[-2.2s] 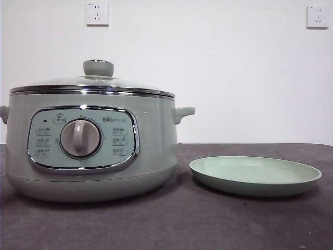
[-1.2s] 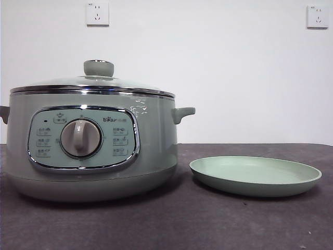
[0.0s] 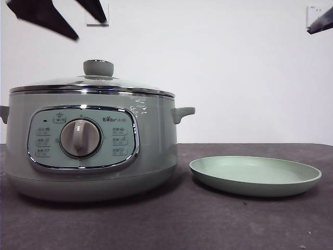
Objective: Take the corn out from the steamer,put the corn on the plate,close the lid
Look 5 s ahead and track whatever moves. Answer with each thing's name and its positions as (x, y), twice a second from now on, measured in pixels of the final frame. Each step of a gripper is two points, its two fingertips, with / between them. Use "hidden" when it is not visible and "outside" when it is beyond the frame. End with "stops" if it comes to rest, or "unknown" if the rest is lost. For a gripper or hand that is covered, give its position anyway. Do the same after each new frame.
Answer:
glass lid with knob: (94, 84) (94, 84) (93, 84) (82, 65) (66, 37) hidden hidden hidden (55, 1) stops
yellow corn cob: hidden hidden hidden hidden hidden hidden hidden hidden (229, 39) (254, 115) (252, 162)
left gripper: (78, 39)/(105, 22) (89, 75)/(116, 67) (91, 76)/(114, 73) (79, 54)/(102, 51) (62, 22)/(85, 18) outside outside outside outside outside outside
right gripper: (302, 0)/(309, 32) (302, 0)/(309, 32) (301, 0)/(308, 32) (275, 0)/(287, 31) (195, 11)/(224, 44) (112, 63)/(156, 83) (87, 128)/(125, 128) (127, 104)/(152, 98) (210, 51)/(232, 39) (235, 126)/(256, 115) (232, 170)/(258, 162)

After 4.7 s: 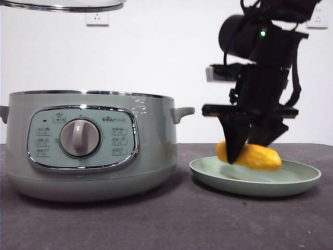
glass lid with knob: (55, 1) (55, 2) (55, 3) (65, 25) (81, 60) (97, 70) (94, 82) (93, 84) stops
yellow corn cob: (249, 156) (254, 166) (256, 169) stops
left gripper: outside outside outside (63, 22)/(90, 20) (77, 48)/(102, 46) (92, 57)/(117, 55) (90, 73)/(116, 71) (89, 76)/(116, 74) (85, 73)/(117, 69) (75, 49)/(108, 41) (61, 22)/(73, 10)
right gripper: (231, 164)/(252, 155) (233, 174)/(262, 166) (234, 166)/(270, 162) (235, 106)/(274, 108) (247, 39)/(287, 48) (253, 27)/(294, 37) (254, 26)/(295, 36) (254, 27)/(295, 37) (255, 27)/(296, 38) (266, 29)/(301, 38) (293, 21)/(309, 33)

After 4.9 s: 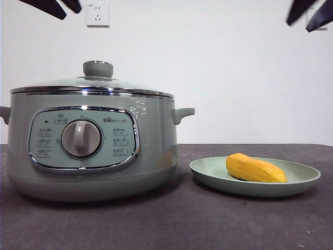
left gripper: (64, 18)/(79, 11) (50, 38)/(50, 4) (40, 50)/(30, 0) (38, 49)/(29, 0) outside outside outside outside outside outside outside
right gripper: (289, 24)/(308, 31) (311, 9)/(312, 43) (325, 0)/(313, 51) (325, 0)/(313, 52) (325, 0)/(313, 52) (325, 0)/(313, 52) (326, 0)/(314, 53) (326, 0)/(314, 53) (326, 0)/(314, 53) outside outside

